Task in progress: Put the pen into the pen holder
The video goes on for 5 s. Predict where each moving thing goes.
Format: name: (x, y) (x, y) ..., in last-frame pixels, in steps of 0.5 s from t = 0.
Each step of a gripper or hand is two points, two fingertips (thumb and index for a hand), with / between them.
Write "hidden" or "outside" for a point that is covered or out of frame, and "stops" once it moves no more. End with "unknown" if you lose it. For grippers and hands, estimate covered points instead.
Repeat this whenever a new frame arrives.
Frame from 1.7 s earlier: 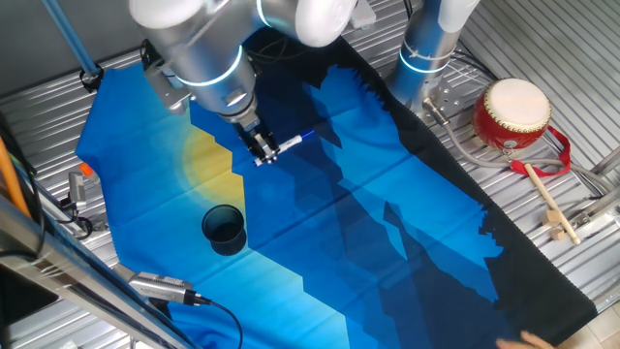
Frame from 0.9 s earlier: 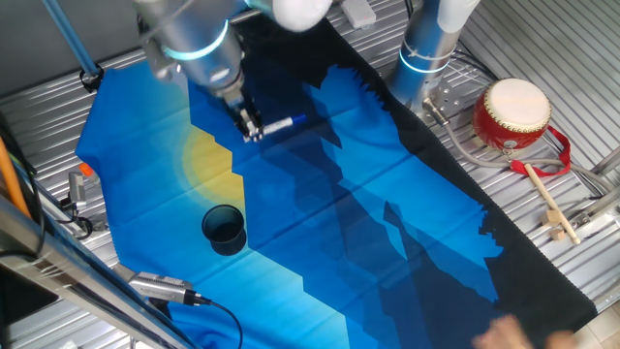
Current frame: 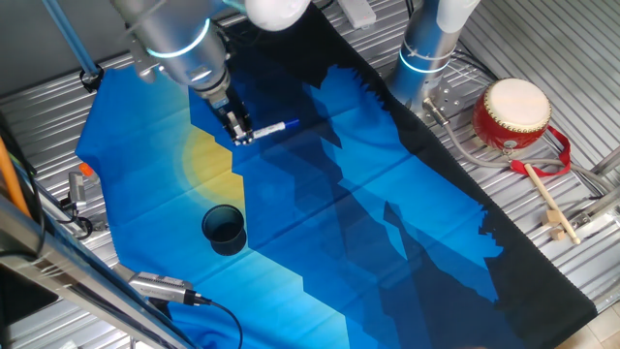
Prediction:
white marker pen with blue cap: (267, 132) (268, 144) (267, 153) (265, 156) (264, 156) (263, 155) (263, 155) (262, 156) (261, 158) (260, 158) (260, 151)
human hand: outside (480, 347)/(486, 345) outside outside outside (503, 329)/(485, 292) (513, 327)/(528, 305) (500, 333)/(512, 313) (486, 339)/(496, 320) (475, 344)/(483, 326) outside
gripper: (250, 140)/(248, 136) (251, 154)/(249, 150) (249, 163)/(248, 159) (246, 166)/(245, 161) (245, 166)/(244, 162) (247, 166)/(246, 162) (247, 166)/(246, 163) (246, 167)/(245, 163) (246, 167)/(245, 163) stops

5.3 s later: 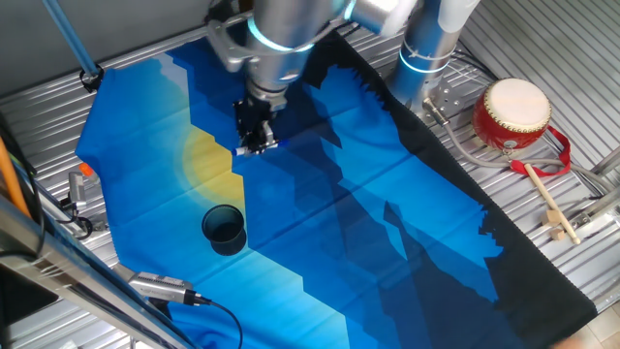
human hand: outside (507, 308)/(511, 289) outside (494, 328)/(498, 306) outside outside outside outside outside outside outside

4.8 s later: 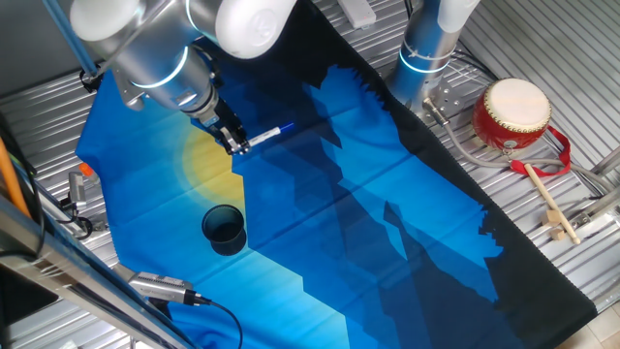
white marker pen with blue cap: (263, 137) (263, 137) (263, 138) (263, 138) (262, 140) (255, 148) (235, 160) (210, 172) (205, 178) (201, 182) (201, 183)
gripper: (247, 149)/(244, 145) (246, 150)/(244, 146) (246, 150)/(244, 146) (246, 150)/(245, 146) (247, 149)/(245, 145) (243, 154)/(241, 150) (220, 170)/(218, 165) (187, 189)/(185, 185) (184, 193)/(183, 188) stops

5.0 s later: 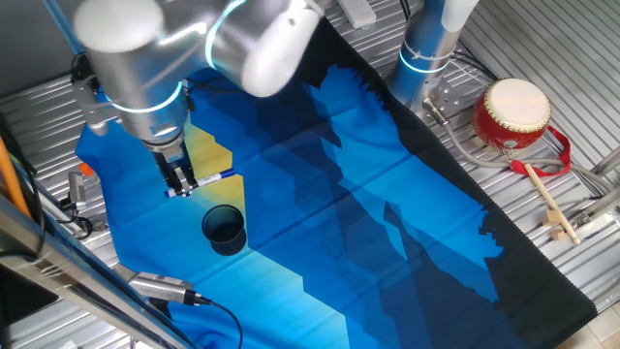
white marker pen with blue cap: (201, 183) (199, 184) (198, 185) (199, 194) (201, 206) (203, 216) (205, 221) (204, 222) (207, 222) (214, 223) (219, 224)
gripper: (184, 193)/(182, 189) (185, 193)/(182, 189) (185, 194)/(182, 190) (188, 200)/(185, 195) (190, 214)/(187, 210) (194, 221)/(191, 216) (195, 230)/(192, 225) (193, 230)/(191, 226) (190, 231)/(187, 227) (186, 229)/(184, 224) (189, 236)/(179, 220)

